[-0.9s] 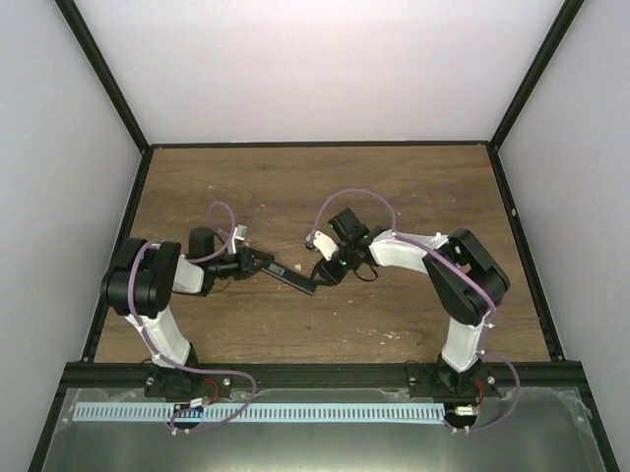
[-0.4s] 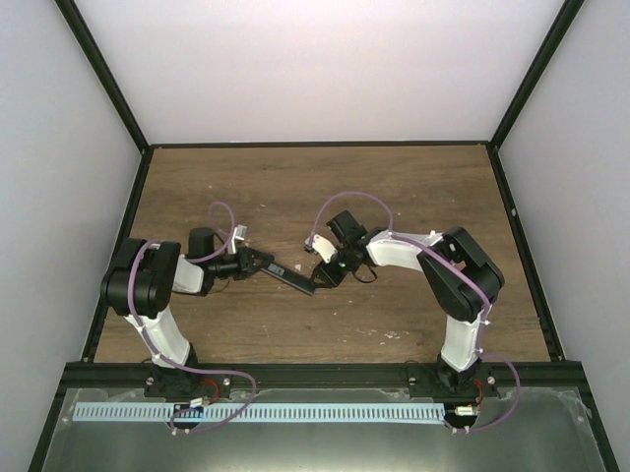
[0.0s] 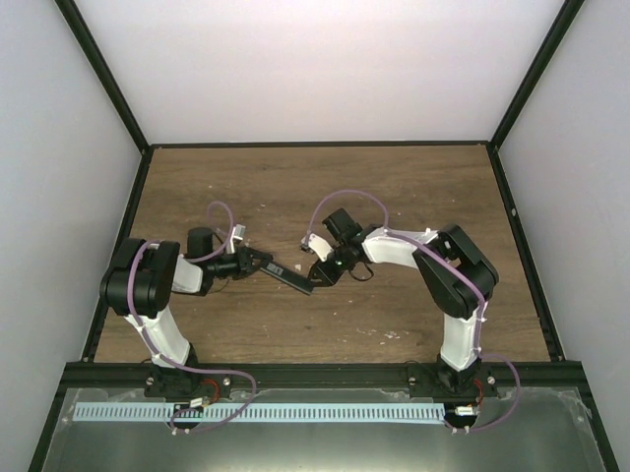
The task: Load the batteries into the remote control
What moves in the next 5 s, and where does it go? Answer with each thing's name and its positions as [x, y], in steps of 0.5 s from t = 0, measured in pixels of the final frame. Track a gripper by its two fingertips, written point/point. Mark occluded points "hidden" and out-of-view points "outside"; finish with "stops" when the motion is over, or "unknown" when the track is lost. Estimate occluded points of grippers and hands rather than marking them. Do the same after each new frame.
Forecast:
black remote control: [285, 275] [285, 275] [285, 275] [287, 275] [294, 277] [303, 276] [304, 275] [305, 275] [321, 263] [355, 253] [358, 253]
robot's left gripper: [271, 259]/[272, 258] [270, 260]/[271, 259] [271, 258]/[272, 257] [273, 257]/[274, 256] [280, 257]/[281, 256] [291, 253]/[291, 253] [293, 250]/[293, 250] [294, 247]/[295, 248] [273, 235]/[289, 239] [243, 228]/[270, 230] [235, 222]/[264, 225]
robot's right gripper: [308, 283]/[312, 278] [305, 283]/[309, 279] [303, 281]/[306, 278] [301, 278]/[306, 273] [303, 246]/[311, 236] [313, 272]/[319, 263] [308, 286]/[312, 280] [308, 282]/[309, 280] [324, 271]/[326, 269] [362, 254]/[365, 252] [367, 252]/[374, 247]

